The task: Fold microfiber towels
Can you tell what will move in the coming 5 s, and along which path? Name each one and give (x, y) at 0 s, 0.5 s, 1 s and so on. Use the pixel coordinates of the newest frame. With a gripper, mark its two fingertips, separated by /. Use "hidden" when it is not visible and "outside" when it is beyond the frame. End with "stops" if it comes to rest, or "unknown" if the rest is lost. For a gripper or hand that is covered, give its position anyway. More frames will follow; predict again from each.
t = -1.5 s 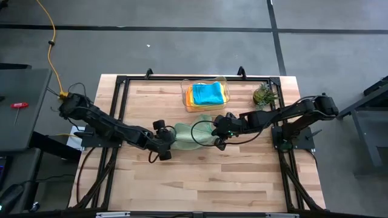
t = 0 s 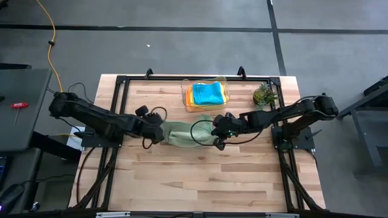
light green microfiber towel: (190, 133) (191, 133) (191, 133) (191, 133) (191, 131) (191, 119) (187, 99) (195, 115) (197, 137) (198, 144) (198, 140)
robot's left gripper: (156, 119)/(159, 124) (156, 120)/(158, 125) (164, 121)/(167, 125) (165, 126)/(167, 130) (166, 124)/(167, 126) (164, 94)/(164, 94) (151, 71)/(151, 71) (156, 104)/(156, 104) (162, 147)/(162, 147) (165, 164)/(165, 164) (171, 145)/(171, 145)
robot's right gripper: (213, 134)/(213, 134) (213, 134)/(213, 134) (213, 134)/(213, 134) (213, 134)/(213, 134) (213, 134)/(213, 134) (219, 115)/(219, 115) (233, 93)/(233, 93) (233, 113)/(233, 113) (233, 154)/(233, 154) (234, 175)/(234, 175) (232, 145)/(232, 145)

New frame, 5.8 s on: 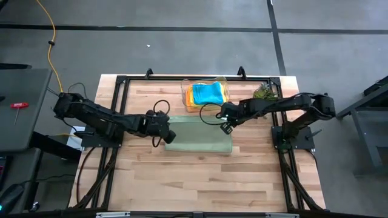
light green microfiber towel: (198, 134) (198, 134) (198, 133) (198, 133) (198, 133) (198, 133) (198, 133) (199, 133) (203, 134) (207, 134) (219, 136)
robot's left gripper: (169, 124)/(169, 124) (169, 122)/(169, 122) (169, 119)/(169, 119) (167, 115)/(169, 117) (165, 118)/(168, 123) stops
robot's right gripper: (230, 121)/(230, 121) (229, 119)/(229, 119) (229, 117)/(229, 117) (227, 115)/(232, 113) (236, 124)/(241, 119) (237, 128)/(243, 124) (235, 130)/(241, 129) (227, 135)/(233, 133) (225, 135)/(230, 135) (228, 137)/(229, 136) (250, 138)/(250, 138)

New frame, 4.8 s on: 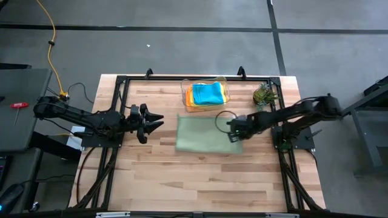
light green microfiber towel: (209, 134) (221, 136) (221, 136) (214, 136) stops
robot's left gripper: (164, 118)/(164, 123) (163, 115)/(164, 120) (163, 115)/(164, 119) (163, 115)/(164, 119) (163, 115)/(164, 120) (163, 115)/(164, 120) (163, 114)/(164, 119) (169, 121)/(170, 126) (190, 130)/(192, 136) (201, 136)/(205, 139) (198, 133)/(203, 135)
robot's right gripper: (238, 137)/(238, 137) (255, 136)/(255, 136) (235, 135)/(235, 135) (213, 133)/(213, 133) (210, 134)/(210, 134) (207, 133)/(208, 133) (202, 127)/(206, 128) (206, 134)/(210, 130) (235, 122)/(240, 116) (243, 123)/(248, 119) (242, 125)/(247, 120)

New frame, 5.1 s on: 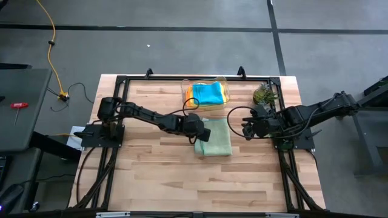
robot's left gripper: (198, 132)/(203, 133) (199, 136)/(204, 137) (203, 135)/(208, 136) (204, 133)/(208, 134) (210, 132)/(210, 133) (211, 131)/(211, 131) (207, 130)/(207, 130) (203, 129)/(203, 129) (203, 130)/(204, 130) (200, 126)/(203, 129) (198, 106)/(200, 111)

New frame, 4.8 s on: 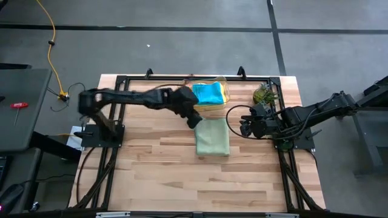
light green microfiber towel: (212, 137) (212, 137) (212, 137) (212, 137) (212, 137) (213, 137) (218, 136) (210, 117) (202, 98) (201, 91) (205, 91)
robot's left gripper: (198, 118)/(201, 121) (176, 107)/(176, 112) (153, 104)/(152, 111) (154, 105)/(153, 112) (155, 105)/(154, 111) (155, 105)/(154, 111) (155, 104)/(154, 110) (154, 101)/(154, 107) stops
robot's right gripper: (240, 122)/(246, 118) (233, 123)/(238, 119) (228, 126)/(232, 123) (224, 132)/(231, 129) (223, 133)/(233, 130) (221, 137)/(229, 136) (227, 134)/(227, 133) (223, 116)/(223, 116) (211, 95)/(211, 95) (200, 82)/(200, 82) (214, 86)/(214, 86)

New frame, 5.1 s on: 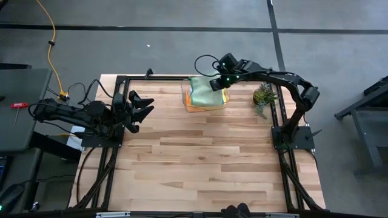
robot's left gripper: (154, 100)/(154, 106) (154, 100)/(154, 106) (154, 100)/(154, 106) (154, 99)/(154, 105) (154, 99)/(154, 105) (154, 100)/(154, 106) (154, 101)/(154, 107) (154, 103)/(154, 110) (155, 104)/(155, 111) (156, 106)/(156, 114) (149, 108)/(149, 112)
robot's right gripper: (215, 88)/(215, 88) (214, 91)/(216, 90) (217, 79)/(223, 76) (207, 91)/(208, 91) (205, 95)/(205, 95) (206, 90)/(206, 90) (214, 91)/(214, 91) (231, 110)/(231, 110) (231, 111)/(231, 111) (231, 113)/(231, 113) (231, 114)/(231, 114)

